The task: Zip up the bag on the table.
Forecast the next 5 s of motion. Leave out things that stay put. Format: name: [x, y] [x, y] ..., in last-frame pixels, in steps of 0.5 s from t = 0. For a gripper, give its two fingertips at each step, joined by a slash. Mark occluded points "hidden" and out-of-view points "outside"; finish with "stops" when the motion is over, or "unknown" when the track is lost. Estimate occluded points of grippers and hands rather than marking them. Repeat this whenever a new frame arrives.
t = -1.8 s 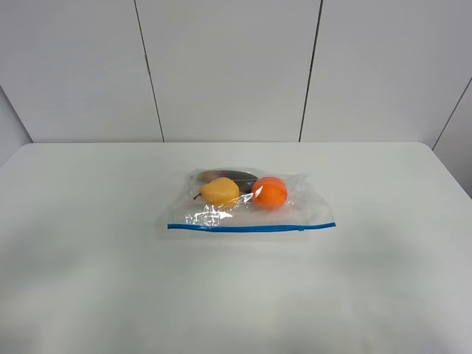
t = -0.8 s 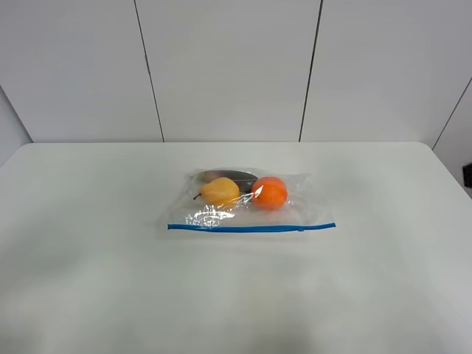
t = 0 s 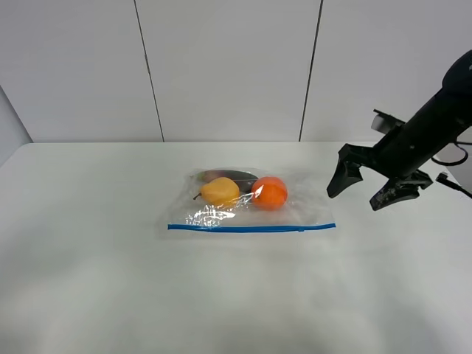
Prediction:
clear zip bag with blue zipper and produce inside: [249, 202] [249, 202] [249, 202] [249, 202] [249, 202] [249, 203] [236, 195] [208, 180] stops
right gripper: [330, 198]/[374, 210] [322, 208]/[349, 229] [319, 219]/[335, 233] [318, 225]/[327, 234] [319, 227]/[326, 234] [320, 228]/[324, 233] [301, 214]/[304, 218] [262, 186]/[266, 191] stops

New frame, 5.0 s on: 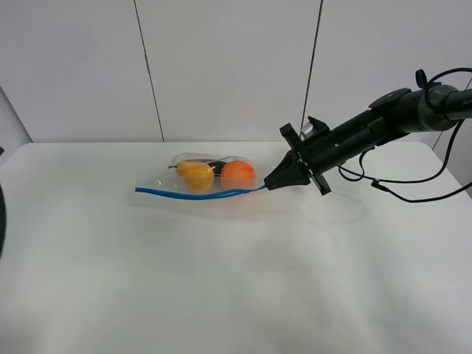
left gripper: outside [169, 194]/[167, 199] [195, 192]/[196, 207] [236, 189]/[242, 218] [239, 188]/[248, 207] [238, 190]/[244, 202] [236, 193]/[240, 199] [238, 195]/[241, 198] [239, 195]/[241, 198] [222, 182]/[224, 185] [197, 169]/[199, 172]

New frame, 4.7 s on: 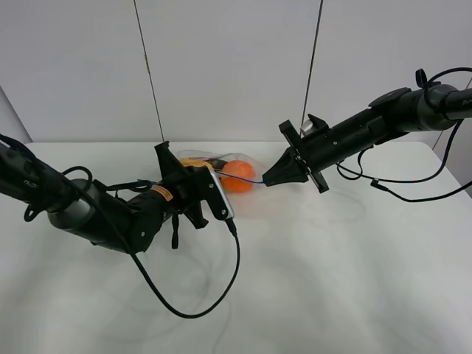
left gripper: [207, 171]/[209, 174] [189, 168]/[191, 171] [171, 165]/[174, 168] [153, 162]/[156, 165] [125, 161]/[129, 169] [115, 167]/[107, 182] [120, 193]/[86, 193] [104, 193]/[56, 195] [85, 195]/[30, 198] outside outside
right gripper: [263, 181]/[266, 186] [264, 181]/[267, 187] [264, 182]/[267, 187] [264, 183]/[268, 188] [264, 183]/[268, 188] [264, 183]/[268, 188] [264, 183]/[268, 188] [264, 183]/[268, 188] [264, 183]/[268, 188] [264, 183]/[268, 188] [285, 176]/[302, 180]

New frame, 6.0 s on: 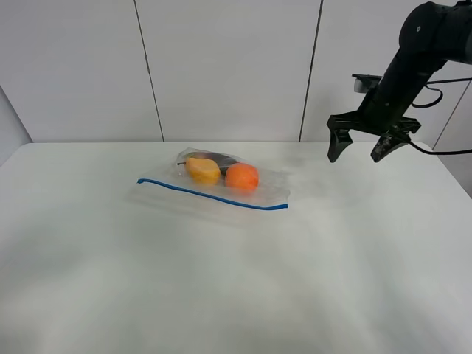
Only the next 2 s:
right gripper: [331, 162]/[375, 162] [374, 216]/[413, 221] [416, 269]/[451, 280] [440, 299]/[471, 313] outside

